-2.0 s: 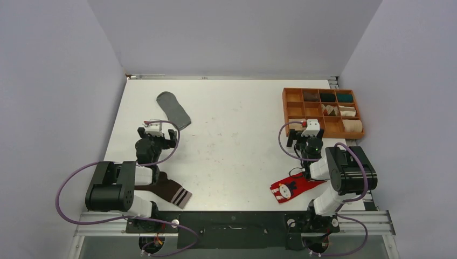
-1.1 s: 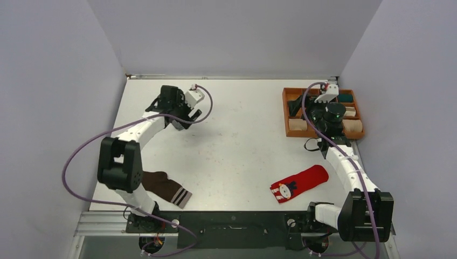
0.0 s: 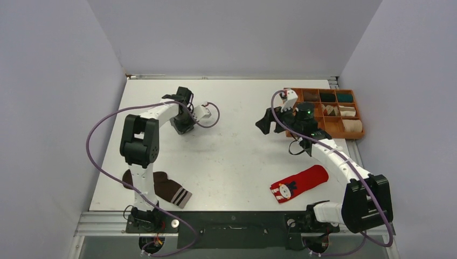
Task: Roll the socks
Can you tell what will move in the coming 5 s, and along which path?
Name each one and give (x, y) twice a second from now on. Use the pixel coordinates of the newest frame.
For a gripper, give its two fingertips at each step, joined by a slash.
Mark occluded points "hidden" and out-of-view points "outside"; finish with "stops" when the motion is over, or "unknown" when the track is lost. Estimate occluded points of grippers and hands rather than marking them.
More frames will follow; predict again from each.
grey sock: (179, 117) (199, 143) (201, 149) (201, 151) (202, 154) (201, 159) (203, 155) (204, 154) (204, 153) stops
robot's left gripper: (184, 132)/(185, 133) (196, 163)/(197, 165) (198, 172)/(199, 173) (203, 171)/(203, 172) (198, 157)/(199, 165) (190, 158)/(193, 168) (200, 163)/(202, 177) (202, 168)/(202, 172) (201, 168)/(202, 175) (199, 165)/(200, 172) (199, 171)/(200, 176)
robot's right gripper: (256, 124)/(271, 118) (226, 172)/(230, 150) (211, 173)/(211, 155) (205, 171)/(205, 165) (208, 174)/(208, 172) (204, 178)/(205, 177) (204, 173)/(206, 173) stops

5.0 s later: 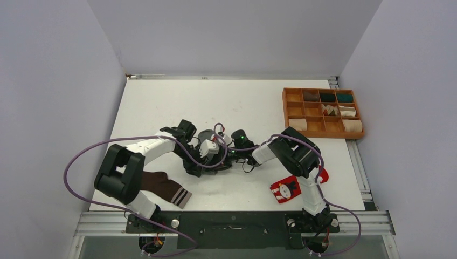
grey sock: (208, 152) (210, 151) (211, 150) (213, 149) (215, 149) (215, 149) (216, 147) (219, 145) (224, 147) (224, 148) (219, 150)
robot's left gripper: (200, 170)/(201, 175) (202, 170)/(202, 172) (202, 170)/(203, 171) (202, 169)/(203, 170) (203, 170)/(203, 171) (202, 171)/(203, 172) (202, 171)/(203, 172) (197, 152)/(200, 160) (210, 153)/(209, 166) (212, 160)/(211, 164) (210, 168)/(210, 169)
robot's right gripper: (206, 170)/(207, 170) (207, 168)/(208, 169) (206, 164)/(211, 165) (210, 160)/(219, 159) (224, 177)/(228, 157) (215, 174)/(215, 157) (214, 170)/(214, 167) (218, 164)/(219, 163) (218, 164)/(219, 164) (218, 163)/(219, 164) (221, 154)/(226, 155)

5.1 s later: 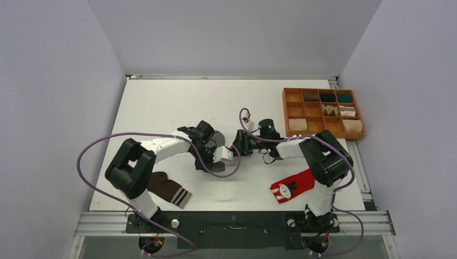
robot's left gripper: (209, 170)/(209, 171) (210, 171)/(210, 173) (211, 171)/(211, 172) (210, 166)/(210, 171) (200, 147)/(200, 156) (210, 156)/(207, 167) (208, 163)/(208, 164) (216, 174)/(216, 175) (207, 172)/(207, 173) stops
robot's right gripper: (224, 154)/(230, 155) (221, 179)/(225, 161) (218, 172)/(218, 159) (217, 170)/(217, 167) (215, 169)/(216, 167) (216, 166)/(217, 166) (216, 164)/(220, 162) (228, 158)/(238, 149) (231, 169)/(240, 157) (219, 179)/(222, 163) (218, 170)/(219, 167)

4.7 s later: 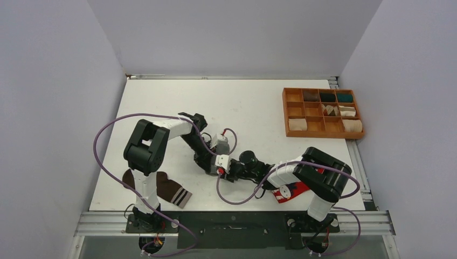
robot's left gripper: (210, 171)/(210, 172) (204, 160)/(204, 167) (212, 159)/(209, 171) (214, 163)/(211, 173) (212, 166)/(212, 168) (211, 168)/(211, 169) (211, 171)/(211, 171) (206, 163)/(206, 167) (202, 153)/(202, 163) (210, 156)/(208, 167) (207, 160)/(207, 162)
robot's right gripper: (218, 173)/(219, 166) (218, 170)/(219, 168) (219, 168)/(220, 167) (219, 167)/(220, 166) (219, 165)/(223, 163) (231, 175)/(238, 161) (218, 172)/(219, 159) (217, 169)/(217, 166) (215, 165)/(216, 164) (215, 164)/(216, 164) (220, 161)/(225, 159)

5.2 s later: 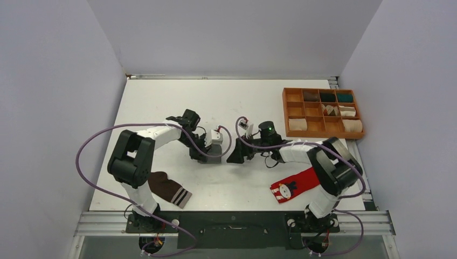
grey sock: (213, 155) (210, 156) (211, 157) (211, 157) (218, 155) (218, 156) (218, 157) (216, 157) (217, 157) (219, 157) (222, 158)
robot's left gripper: (206, 160)/(206, 161) (207, 161)/(207, 162) (206, 163)/(207, 166) (196, 149)/(197, 158) (207, 152)/(205, 167) (207, 159)/(207, 161) (210, 160)/(210, 162) (209, 166)/(210, 168) (201, 155)/(202, 163) (209, 151)/(207, 166) (212, 159)/(212, 161)
robot's right gripper: (227, 161)/(233, 155) (213, 169)/(214, 150) (212, 163)/(212, 160) (214, 165)/(215, 163) (213, 164)/(214, 163) (215, 163)/(219, 160) (227, 172)/(235, 155) (214, 169)/(214, 155) (216, 165)/(217, 161) stops

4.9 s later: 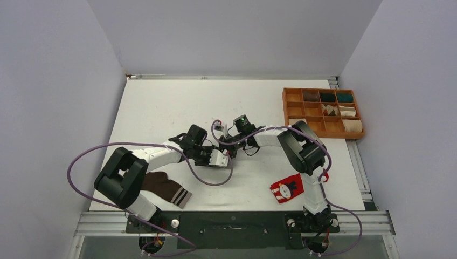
grey sock: (222, 158) (220, 157) (219, 156) (227, 145) (250, 121) (278, 95) (290, 100) (302, 105) (312, 109) stops
robot's left gripper: (213, 157)/(212, 163) (212, 158)/(212, 161) (212, 159)/(212, 161) (211, 164)/(211, 166) (202, 151)/(203, 163) (177, 126)/(185, 140) (170, 135)/(180, 147) (171, 136)/(181, 147) stops
robot's right gripper: (216, 164)/(217, 162) (228, 160)/(234, 152) (225, 178)/(229, 156) (214, 167)/(215, 151) (219, 158)/(220, 154) (280, 97)/(284, 96) (309, 109)/(312, 109) (312, 111)/(315, 111) (311, 113)/(315, 113) (309, 112)/(319, 112) (314, 105)/(321, 105)

